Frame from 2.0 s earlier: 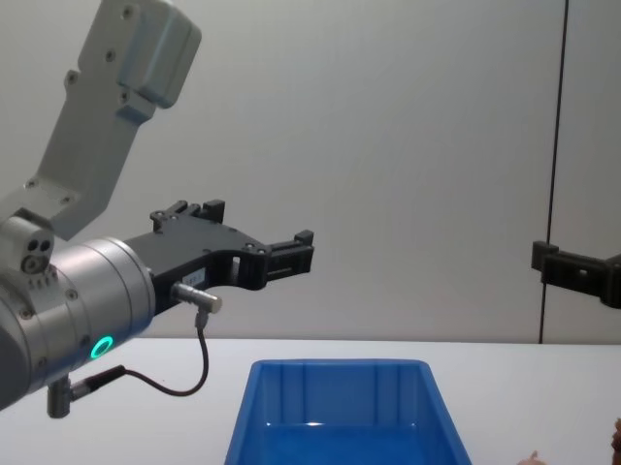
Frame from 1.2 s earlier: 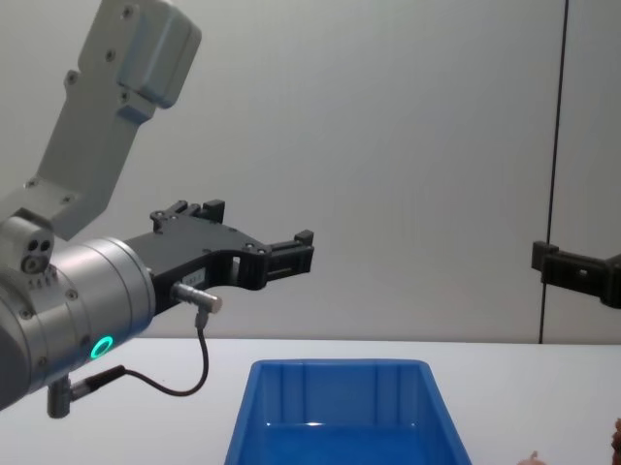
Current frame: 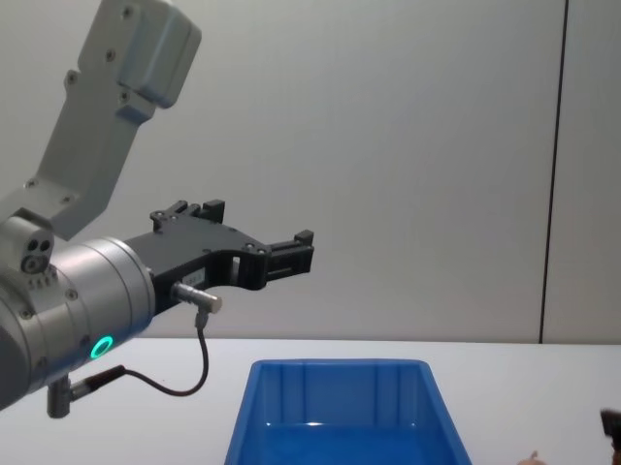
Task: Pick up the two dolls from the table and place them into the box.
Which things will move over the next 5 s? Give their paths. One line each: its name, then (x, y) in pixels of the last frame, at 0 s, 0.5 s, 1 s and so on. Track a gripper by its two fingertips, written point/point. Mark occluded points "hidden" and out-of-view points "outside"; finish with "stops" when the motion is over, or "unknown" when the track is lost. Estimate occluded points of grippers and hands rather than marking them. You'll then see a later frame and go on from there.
brown toy animal: (618, 448) (618, 448) (619, 450) (610, 434) (532, 401) (454, 368) (396, 374) (362, 424) (337, 461) stops
robot's right gripper: (605, 390)/outside (616, 463)/outside outside outside (591, 360)/(613, 353) (478, 318)/(497, 310) (380, 354)/(413, 338) (372, 355)/(432, 325) (439, 362)/(505, 333) (485, 424)/(555, 391) (496, 463)/(569, 429)

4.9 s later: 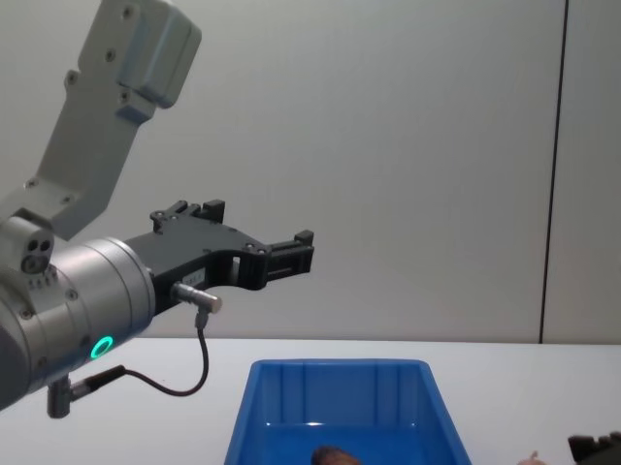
brown toy animal: (337, 461) (337, 461) (337, 461) (337, 461) (337, 461) (337, 461) (323, 463) stops
pink toy pig: (533, 462) (533, 462) (523, 462) (533, 454) (522, 383) (441, 354) (407, 435) (402, 456) stops
robot's left gripper: (216, 207)/(298, 237) (216, 207)/(298, 237) (216, 207)/(298, 237) (216, 207)/(298, 237) (216, 207)/(298, 237) (216, 207)/(298, 237) (216, 207)/(298, 237) (216, 207)/(298, 237) (214, 209)/(297, 239) (176, 252)/(262, 281) (117, 350)/(207, 379)
robot's right gripper: (496, 455)/(568, 420) outside/(562, 454) outside outside/(556, 458) (514, 381)/(543, 372) (440, 340)/(467, 330) (365, 359)/(412, 339) (391, 349)/(461, 320) (455, 352)/(523, 320) (475, 354)/(543, 320) (481, 354)/(549, 320)

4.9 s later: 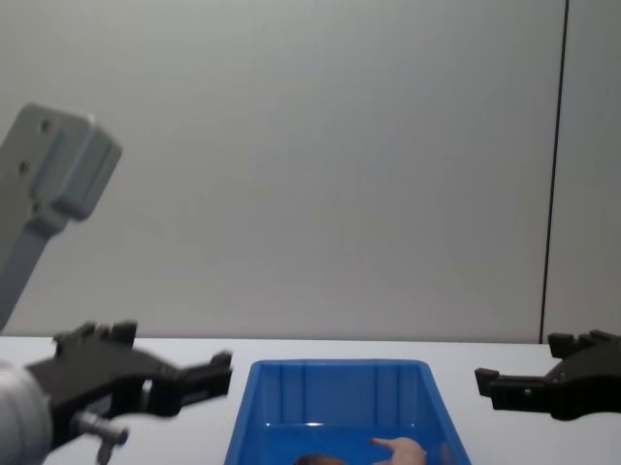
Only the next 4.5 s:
blue toy figure: hidden hidden hidden hidden hidden hidden hidden (171, 439) (218, 378) (281, 426)
robot's left gripper: (129, 328)/(218, 356) (85, 416)/(174, 448) outside outside outside outside outside (153, 433)/(183, 450) (209, 350)/(231, 364) (263, 301)/(313, 333)

